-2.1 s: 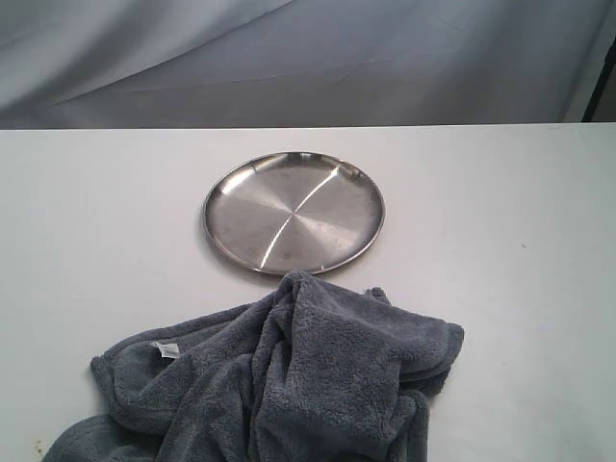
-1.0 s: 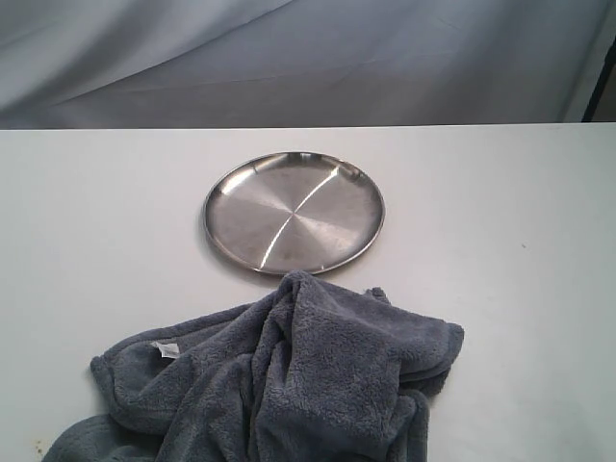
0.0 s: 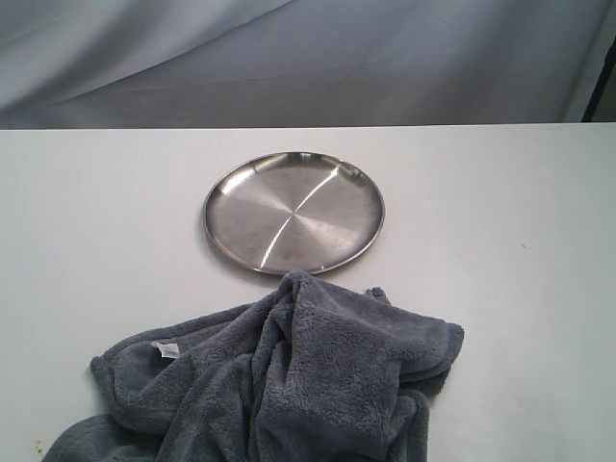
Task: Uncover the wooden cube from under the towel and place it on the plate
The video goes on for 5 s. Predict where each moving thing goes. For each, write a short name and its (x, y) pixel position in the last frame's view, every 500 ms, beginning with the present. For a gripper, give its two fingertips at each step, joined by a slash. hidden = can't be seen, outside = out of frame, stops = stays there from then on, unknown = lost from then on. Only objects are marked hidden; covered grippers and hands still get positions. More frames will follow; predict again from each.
robot's right gripper: outside outside outside (480, 176)/(480, 176) (490, 147)/(490, 147) (570, 13)/(570, 13) (437, 236)/(437, 236) (359, 408)/(359, 408) (243, 305)/(243, 305) (327, 311)/(327, 311) (282, 459)/(282, 459)

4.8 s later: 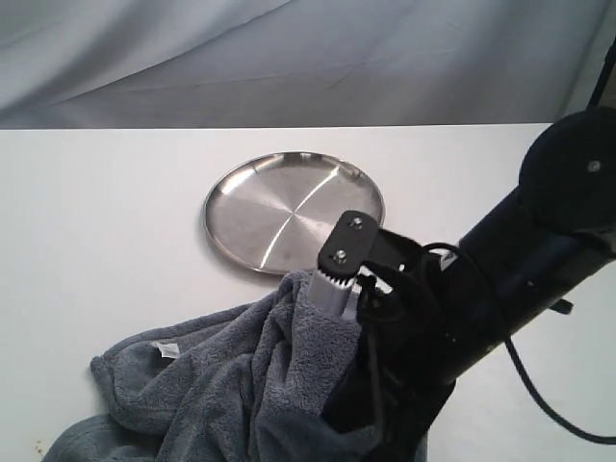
grey towel: (269, 377) (269, 377) (269, 377) (269, 377) (269, 377) (269, 377) (267, 376) (266, 375) (312, 343) (343, 301) (352, 239)
wooden cube: hidden hidden hidden hidden hidden hidden hidden hidden (439, 438) (445, 449) (449, 456)
robot's right gripper: (334, 416)/(334, 416) (242, 311)/(242, 311) (295, 358)/(295, 358) (429, 435)/(429, 435) (408, 420)/(413, 411) (364, 447)/(418, 356) (370, 457)/(402, 410) (386, 417)/(389, 412) (389, 279)/(393, 273) (382, 161)/(387, 155) (383, 53)/(389, 47)

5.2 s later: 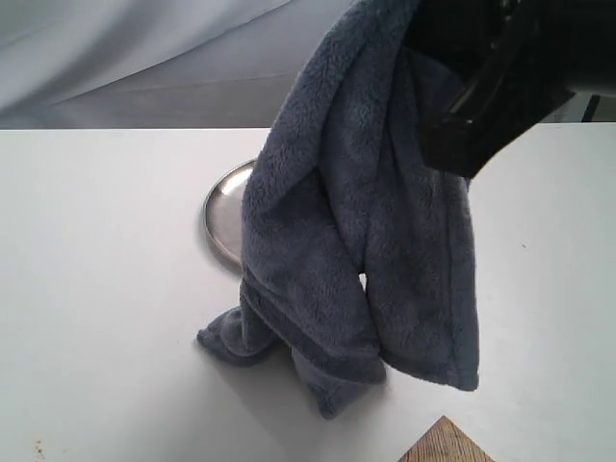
grey towel: (358, 208) (401, 241) (444, 275) (487, 308) (481, 320) stops
wooden cube: (449, 456) (449, 456) (449, 456) (449, 456) (449, 456) (449, 456) (449, 456) (449, 456) (449, 456) (446, 456) (431, 456)
robot's right gripper: outside outside (599, 59)/(607, 53) (530, 121)/outside (477, 252)/(553, 194) (455, 356)/(457, 351) (514, 245)/(518, 242) (542, 248)/(547, 244) (535, 424)/(537, 416) outside outside

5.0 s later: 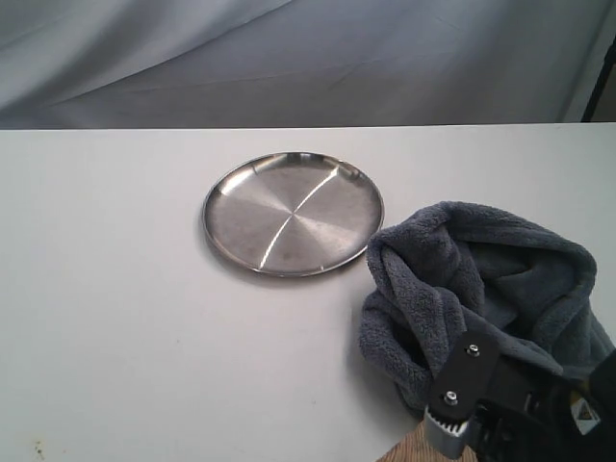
grey towel: (483, 320) (483, 320) (484, 320) (491, 303) (500, 279) stops
wooden cube: (431, 456) (378, 426) (346, 387) (346, 387) (346, 387) (346, 387) (346, 387) (347, 379) (330, 354) (287, 250) (252, 125)
robot's right gripper: outside (405, 432)/(405, 432) (453, 381)/(453, 381) (478, 340)/(478, 340) (446, 300)/(446, 300) (383, 382)/(416, 271) (341, 414)/(371, 313) (338, 409)/(366, 322) (329, 390)/(354, 314) (263, 273)/(298, 203) (234, 156)/(283, 91)

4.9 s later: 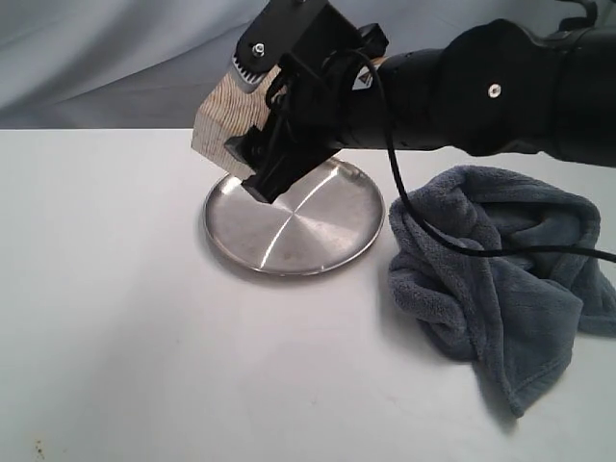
wooden cube: (244, 128) (281, 112) (307, 162) (295, 183) (296, 204) stops
robot's right gripper: (234, 149)/(284, 84) (245, 124)/(300, 66) (280, 160)/(332, 119) (270, 180)/(323, 150) (271, 200)/(322, 175) (276, 163)/(347, 149) (250, 100)/(329, 73) (264, 43)/outside outside outside outside

